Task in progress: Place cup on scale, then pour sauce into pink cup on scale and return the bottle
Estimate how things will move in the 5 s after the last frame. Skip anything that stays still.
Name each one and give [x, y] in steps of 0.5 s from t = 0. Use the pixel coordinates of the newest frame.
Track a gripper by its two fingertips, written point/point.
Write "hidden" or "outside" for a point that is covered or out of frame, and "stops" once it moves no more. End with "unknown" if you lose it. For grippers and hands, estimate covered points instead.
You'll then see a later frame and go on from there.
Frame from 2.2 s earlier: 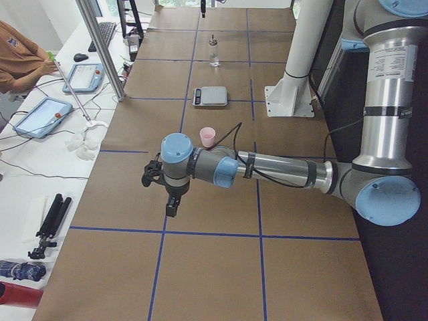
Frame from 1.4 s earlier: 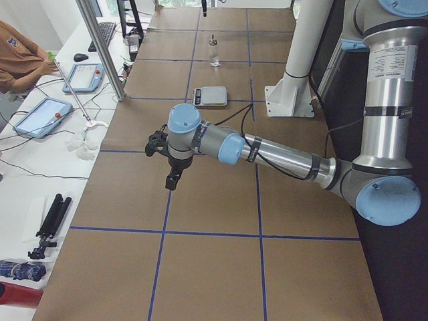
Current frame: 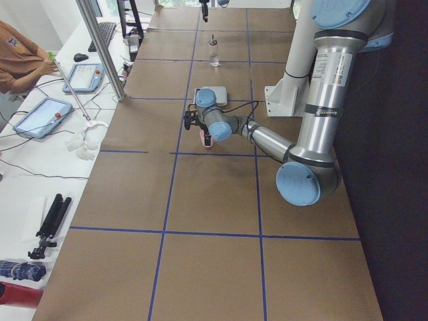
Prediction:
pink cup: [207, 137] [207, 136] [206, 134] [206, 112] [206, 87] [209, 88] stops
robot's left gripper: [208, 144]/[209, 128] [209, 148]/[209, 134] [209, 142]/[209, 140] [204, 112]/[204, 111] [209, 90]/[209, 90] [214, 91]/[214, 90] [214, 91]/[213, 90] [215, 88]/[213, 80] stops
robot's right gripper: [207, 22]/[205, 20] [206, 22]/[205, 20] [207, 22]/[205, 20] [207, 23]/[204, 21] [209, 26]/[206, 25] [210, 27]/[207, 26] [210, 28]/[207, 26] [212, 30]/[208, 29] [217, 41]/[213, 39] [227, 50]/[223, 47] [225, 54]/[221, 49]

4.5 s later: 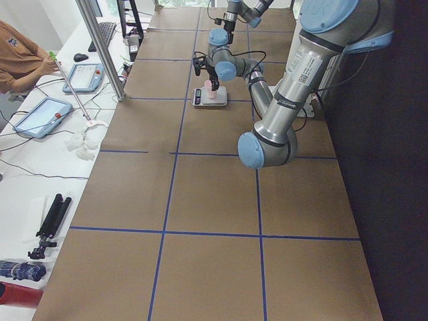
robot's right gripper: [227, 49]/[223, 46] [225, 54]/[222, 49] [224, 56]/[222, 51] [223, 57]/[221, 50] [221, 57]/[219, 50] [219, 57]/[218, 49] [218, 58]/[217, 50] [216, 58]/[215, 51] [214, 58]/[213, 50] [212, 61]/[212, 53] [211, 61]/[211, 55]

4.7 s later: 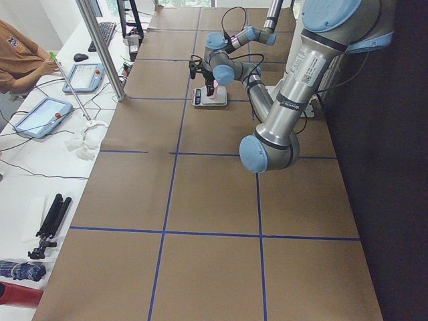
clear glass sauce bottle: hidden hidden hidden [210, 49] [206, 53] [206, 55] [206, 57] [206, 60] [207, 62] stops
robot's left gripper: [209, 96]/[207, 86] [208, 98]/[207, 87] [203, 109]/[203, 98] [196, 133]/[199, 123] [192, 142]/[196, 133] [187, 147]/[193, 138] [186, 153]/[192, 143] stops
robot's right gripper: [212, 61]/[211, 54] [210, 60]/[210, 55] [209, 57]/[209, 52] [206, 60]/[206, 54] [204, 65]/[204, 57] [205, 68]/[204, 59] [205, 71]/[204, 62] [203, 68]/[201, 58] [204, 68]/[201, 58] stops

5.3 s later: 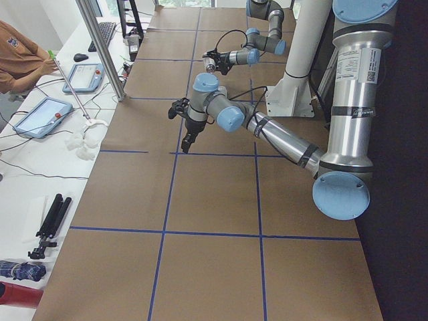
clear glass sauce bottle: [209, 64] [208, 63] [207, 63] [206, 62] [205, 61] [205, 60] [205, 60] [207, 60] [208, 60] [210, 57] [212, 55]
robot's right gripper: [207, 65]/[203, 56] [204, 62]/[200, 54] [203, 60]/[199, 52] [201, 58]/[197, 50] [201, 56]/[197, 49] [200, 54]/[196, 48] [199, 53]/[196, 47] [200, 52]/[196, 45] [202, 56]/[199, 48] [206, 63]/[204, 53] [208, 69]/[206, 59]

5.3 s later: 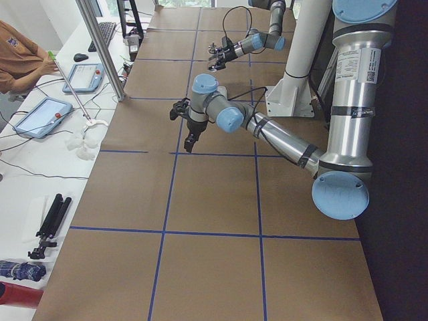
robot's left gripper: [189, 151]/[196, 141] [189, 152]/[195, 141] [188, 155]/[195, 143] [185, 160]/[192, 148] [185, 166]/[192, 153] [185, 165]/[192, 153] [185, 165]/[192, 152] [185, 165]/[192, 152] [184, 166]/[191, 153] stops
robot's right gripper: [208, 67]/[208, 59] [209, 60]/[209, 55] [211, 55]/[211, 50] [212, 57]/[212, 52] [211, 57]/[211, 53] [211, 58]/[211, 53] [212, 60]/[212, 53] [216, 62]/[215, 54] [221, 61]/[220, 53] [226, 52]/[224, 45] [226, 47]/[223, 39]

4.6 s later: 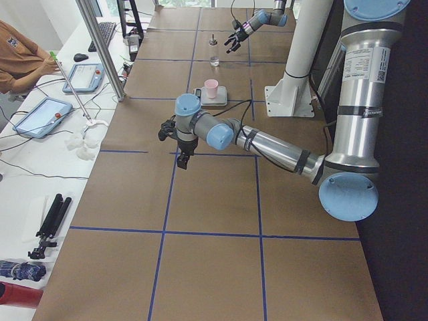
robot's left gripper: [184, 168]/[191, 155] [181, 168]/[188, 156] [176, 173]/[184, 160] [163, 191]/[173, 178] [163, 204]/[171, 187] [167, 209]/[175, 186] [172, 224]/[179, 200] [158, 220]/[167, 197] [160, 227]/[167, 203] [161, 226]/[168, 202] [164, 226]/[171, 202]
robot's right gripper: [227, 51]/[225, 44] [225, 45]/[222, 38] [213, 29]/[210, 23] [199, 10]/[196, 5] [200, 6]/[199, 1] [210, 7]/[209, 1] [213, 6]/[211, 1] stops

